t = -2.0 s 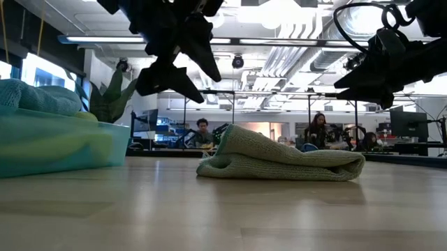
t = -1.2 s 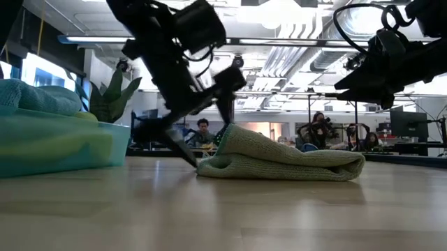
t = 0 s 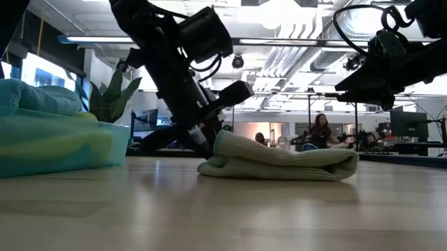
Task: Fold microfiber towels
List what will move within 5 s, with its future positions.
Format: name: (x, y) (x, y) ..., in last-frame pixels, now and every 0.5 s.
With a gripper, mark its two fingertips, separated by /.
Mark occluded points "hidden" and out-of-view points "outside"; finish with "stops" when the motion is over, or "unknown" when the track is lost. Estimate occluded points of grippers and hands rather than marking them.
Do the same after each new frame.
light green microfiber towel: (277, 158) (227, 133) (134, 79) (84, 55) (41, 75) (37, 87) stops
robot's left gripper: (223, 168)/(225, 167) (213, 113)/(213, 112) (155, 39)/(155, 39) (87, 18)/(87, 18) (23, 25)/(24, 25) (5, 72)/(6, 72) outside/(2, 78) (73, 37)/(85, 24) outside (114, 11)/outside (126, 42)/(125, 27)
robot's right gripper: (334, 89)/(336, 99) (335, 92)/(337, 101) (336, 95)/(338, 104) stops

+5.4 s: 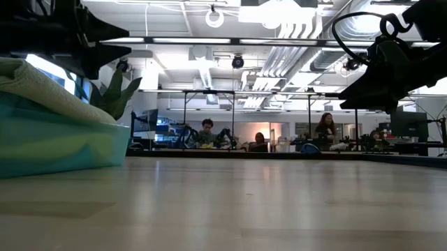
robot's left gripper: (132, 49)/(130, 34) (132, 62)/(131, 48) (131, 66)/(132, 54) stops
robot's right gripper: (337, 98)/(339, 106) (337, 98)/(339, 106) (337, 98)/(339, 106) (337, 98)/(339, 106) (340, 70)/(340, 82) (346, 41)/(344, 49) (340, 49)/(342, 56) (340, 57)/(345, 62) stops

